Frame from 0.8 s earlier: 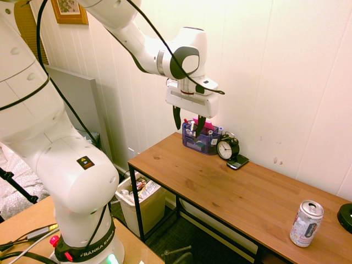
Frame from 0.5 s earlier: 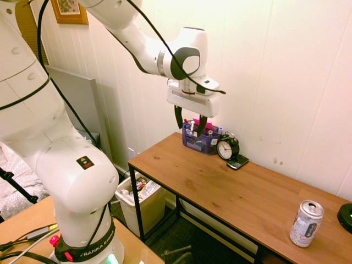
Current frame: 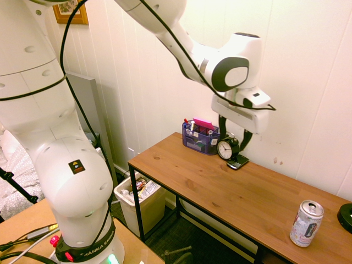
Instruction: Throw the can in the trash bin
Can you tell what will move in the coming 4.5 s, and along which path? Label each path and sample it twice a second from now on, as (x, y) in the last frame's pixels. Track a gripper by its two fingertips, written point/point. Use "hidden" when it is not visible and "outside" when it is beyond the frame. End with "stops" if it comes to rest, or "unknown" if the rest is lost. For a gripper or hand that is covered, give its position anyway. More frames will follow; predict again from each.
white patterned soda can: (306, 223) (306, 223) (306, 223) (307, 224) (308, 226) (308, 227) (305, 221) (265, 183) (181, 150) (132, 137)
gripper: (237, 147)/(221, 136) (280, 171)/(261, 156) (320, 189)/(297, 171) (335, 221)/(308, 198) (330, 229)/(303, 206) (325, 229)/(298, 206) (315, 223)/(299, 209) (285, 180)/(270, 172) (189, 142)/(177, 138) (127, 127)/(118, 124)

